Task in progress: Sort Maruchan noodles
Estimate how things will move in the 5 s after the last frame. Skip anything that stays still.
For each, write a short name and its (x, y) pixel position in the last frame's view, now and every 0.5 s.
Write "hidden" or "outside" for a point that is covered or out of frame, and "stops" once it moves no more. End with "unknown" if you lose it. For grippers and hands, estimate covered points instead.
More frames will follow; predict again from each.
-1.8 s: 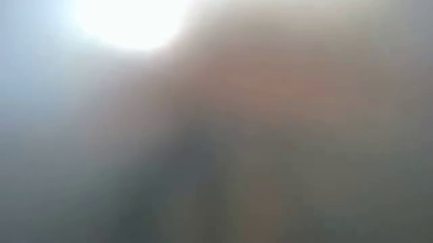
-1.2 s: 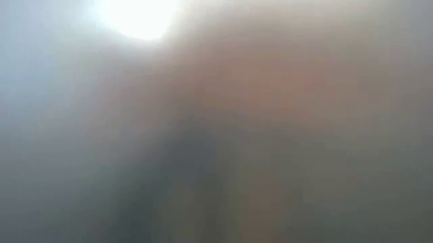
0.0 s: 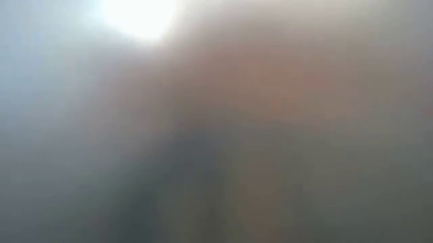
orange Maruchan noodle packet: (264, 145) (264, 145) (264, 145) (264, 145) (264, 145) (264, 145) (280, 150) (291, 154) stops

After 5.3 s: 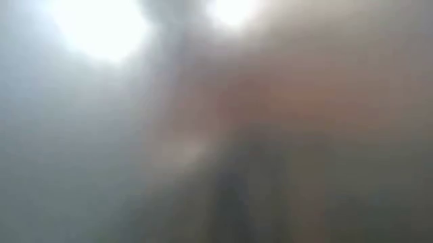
orange Maruchan noodle packet: (291, 154) (291, 154) (291, 154) (291, 154) (291, 154) (291, 154) (291, 154) (291, 154) (292, 155) (296, 156) (299, 158)

